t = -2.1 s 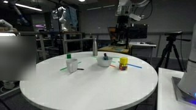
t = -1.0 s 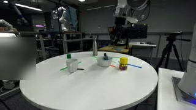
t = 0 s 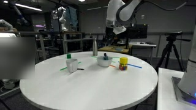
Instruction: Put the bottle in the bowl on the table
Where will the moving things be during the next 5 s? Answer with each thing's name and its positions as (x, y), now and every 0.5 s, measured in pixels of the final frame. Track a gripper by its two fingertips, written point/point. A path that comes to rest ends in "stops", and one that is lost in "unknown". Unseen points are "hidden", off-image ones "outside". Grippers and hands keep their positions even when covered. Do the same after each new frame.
small blue mouthwash bottle: (106, 59) (106, 59) (106, 59) (106, 59) (107, 59) (105, 57) (100, 53) (96, 48) (92, 48) (94, 53) (96, 57)
gripper: (110, 44)/(105, 46) (107, 49)/(102, 52) (108, 51)/(103, 54) (107, 54)/(104, 56) (106, 55)/(105, 56) (105, 52)/(103, 53) (100, 48)/(98, 49) (95, 44)/(93, 45) (91, 43)/(90, 45) (89, 47)/(87, 47) (93, 54)/(90, 55)

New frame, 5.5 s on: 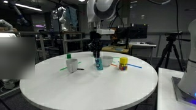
small blue mouthwash bottle: (99, 63) (98, 62) (97, 62) (100, 61) (101, 61) (103, 63) (103, 66) (103, 65) (102, 66) stops
gripper: (98, 57)/(96, 58) (98, 57)/(95, 57) (98, 56)/(95, 56) (100, 56)/(98, 55) (102, 56)/(100, 55) (104, 60)/(102, 59) (104, 62)/(102, 60) (104, 61)/(101, 59) (103, 62)/(101, 61) stops

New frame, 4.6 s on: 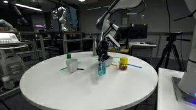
small blue mouthwash bottle: (102, 68) (102, 67) (102, 68) (102, 70) (102, 72) (103, 74) (103, 77) (104, 80) stops
gripper: (103, 64)/(100, 62) (103, 64)/(101, 62) (103, 65)/(101, 63) (103, 67)/(101, 65) (103, 69)/(101, 67) (103, 70)/(100, 68) (104, 70)/(100, 68) (106, 70)/(98, 65) (105, 70)/(97, 63) (103, 64)/(94, 57) (102, 57)/(94, 50)

